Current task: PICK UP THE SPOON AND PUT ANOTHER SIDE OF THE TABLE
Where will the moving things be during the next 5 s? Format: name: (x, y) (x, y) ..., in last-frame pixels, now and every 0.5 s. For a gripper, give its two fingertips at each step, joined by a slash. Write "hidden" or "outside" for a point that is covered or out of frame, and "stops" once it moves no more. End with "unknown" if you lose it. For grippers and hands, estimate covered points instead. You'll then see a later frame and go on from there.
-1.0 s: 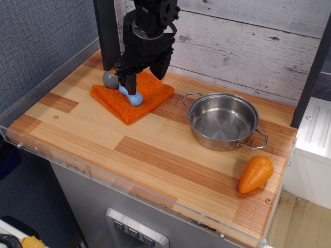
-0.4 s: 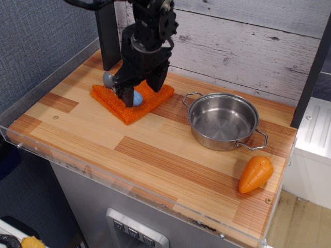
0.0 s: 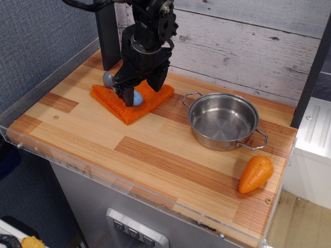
blue-handled grey spoon: (123, 89) (125, 87) (127, 86) (124, 77) (126, 70) (137, 89) (148, 119) (159, 141) (169, 135) (172, 135) (174, 134)
black robot gripper: (129, 106)/(157, 91) (132, 108)/(154, 96) (137, 106)/(151, 98) (134, 98)/(148, 90) (136, 93)/(151, 85) (146, 114)/(162, 106) (155, 145)/(173, 137) (164, 168)/(184, 160) (167, 164)/(198, 151) (158, 176)/(191, 161) (157, 149)/(196, 131)

